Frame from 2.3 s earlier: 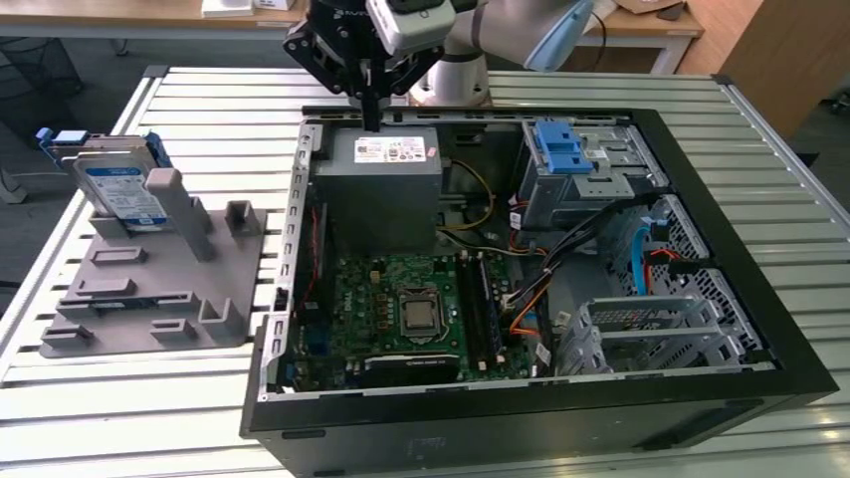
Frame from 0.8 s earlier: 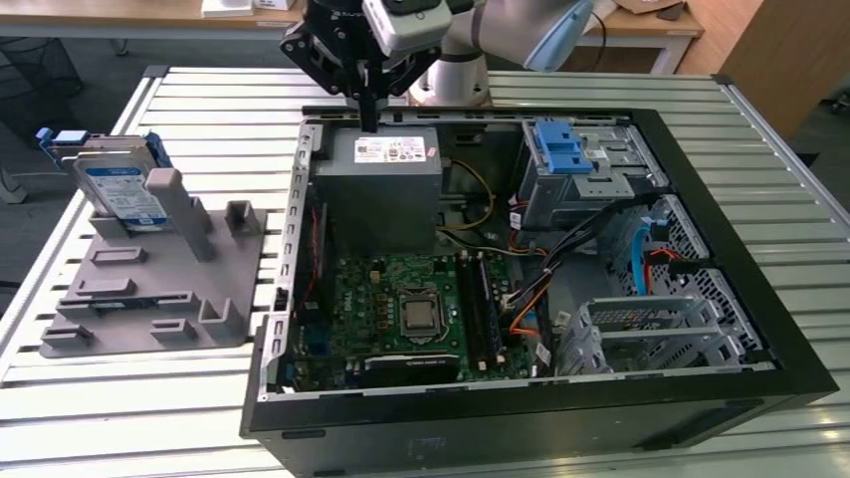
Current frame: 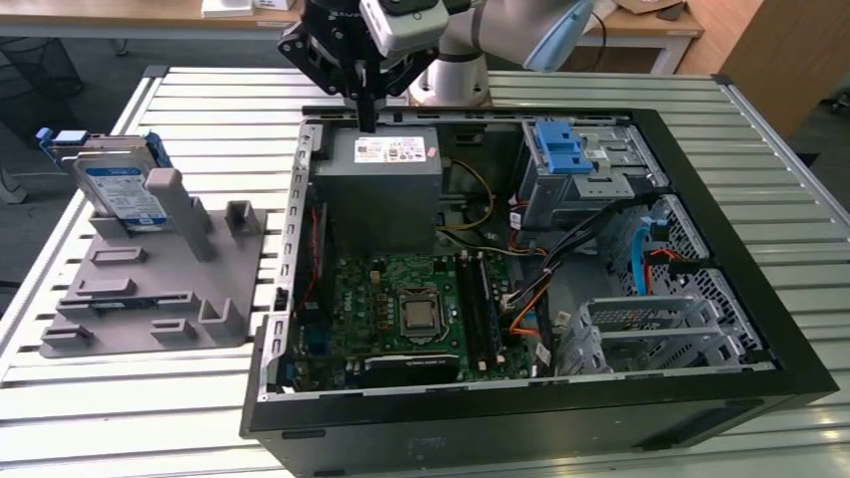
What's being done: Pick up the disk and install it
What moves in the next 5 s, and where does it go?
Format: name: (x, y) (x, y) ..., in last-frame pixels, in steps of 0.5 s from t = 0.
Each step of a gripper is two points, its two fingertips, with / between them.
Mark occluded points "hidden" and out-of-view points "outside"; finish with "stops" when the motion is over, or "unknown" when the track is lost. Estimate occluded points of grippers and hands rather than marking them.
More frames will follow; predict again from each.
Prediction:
black robot gripper: (363, 131)/(371, 131) (362, 131)/(370, 131) (361, 131)/(369, 131) (359, 131)/(367, 131) (357, 131)/(365, 131) (355, 131)/(363, 131) (352, 131)/(360, 131) (349, 131)/(357, 131) stops

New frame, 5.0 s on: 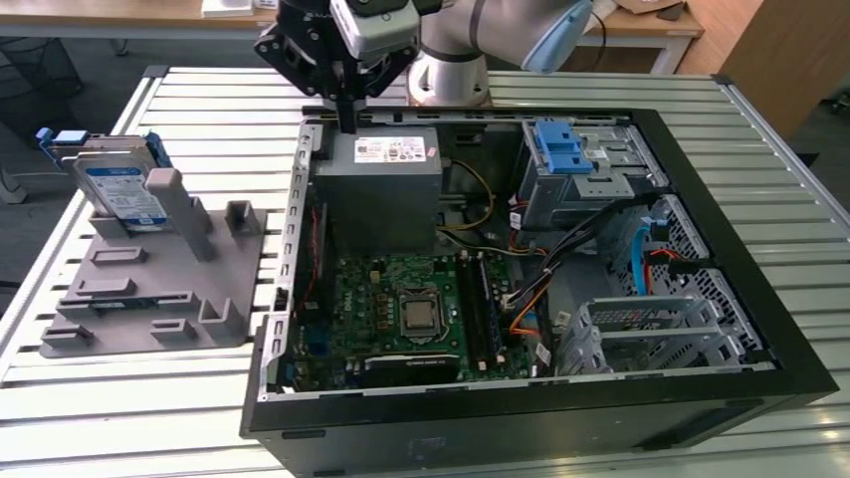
black robot gripper: (344, 131)/(352, 131) (341, 132)/(349, 132) (338, 133)/(346, 133) (335, 133)/(343, 133) (333, 133)/(341, 133) (332, 133)/(340, 133) (330, 133)/(338, 133) stops

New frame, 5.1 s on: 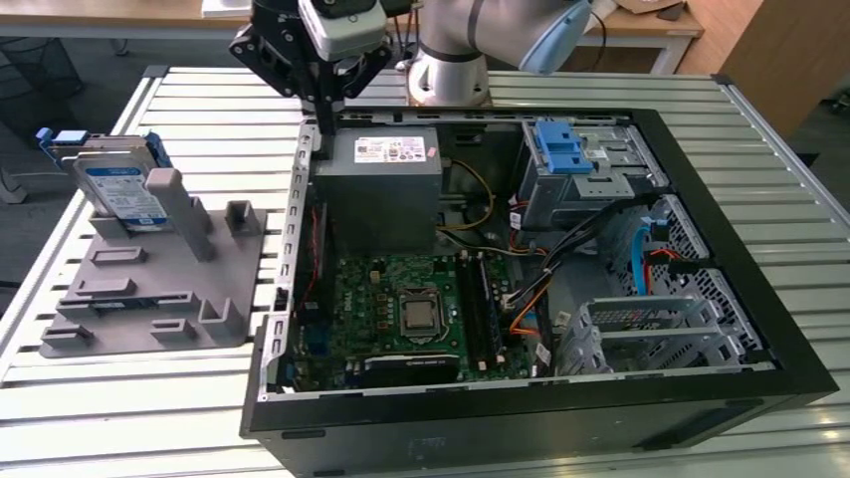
black robot gripper: (324, 133)/(332, 133) (322, 133)/(330, 133) (320, 133)/(328, 133) (315, 133)/(323, 133) (310, 133)/(318, 133) (306, 133)/(314, 133) (305, 133)/(313, 133) (303, 133)/(311, 133) stops

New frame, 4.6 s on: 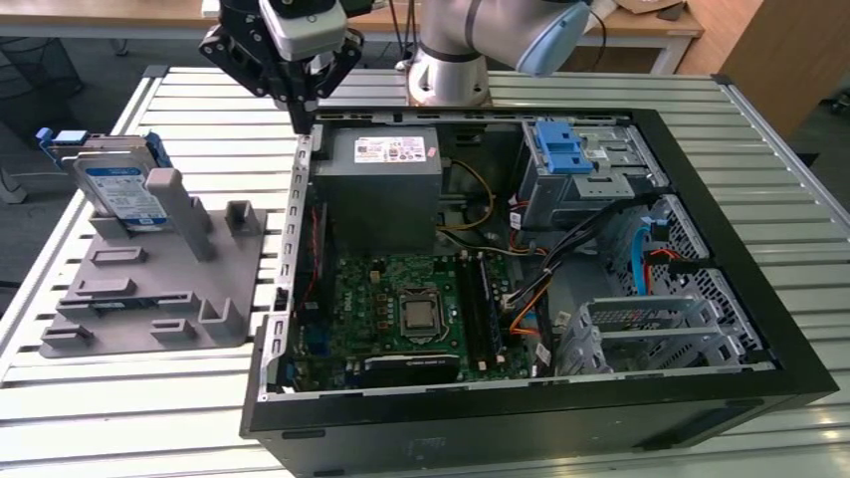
black robot gripper: (299, 133)/(307, 133) (296, 134)/(304, 134) (294, 134)/(302, 134) (293, 134)/(301, 134) (291, 134)/(299, 134) (290, 134)/(297, 134) (288, 134)/(296, 134) (286, 134)/(294, 134) (284, 134)/(292, 134) stops

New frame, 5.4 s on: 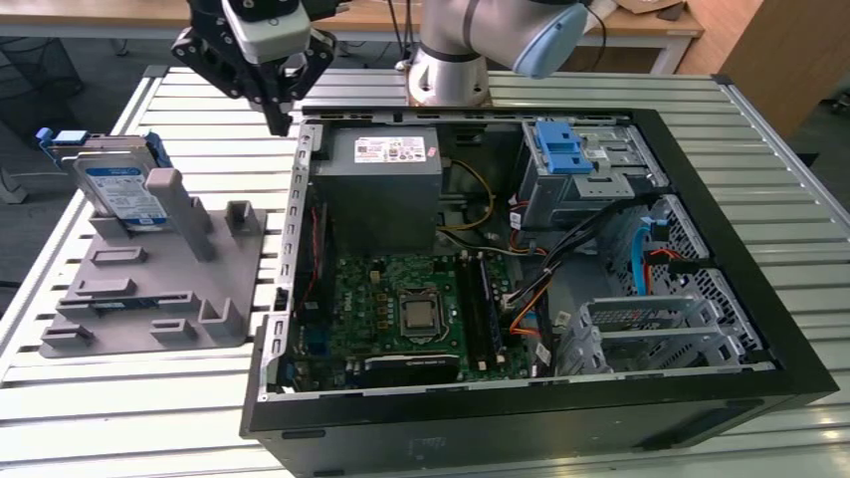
black robot gripper: (275, 134)/(283, 134) (271, 134)/(279, 134) (267, 134)/(275, 134) (265, 135)/(273, 135) (261, 135)/(269, 135) (258, 135)/(266, 135) (256, 135)/(264, 135) (254, 135)/(262, 135) stops

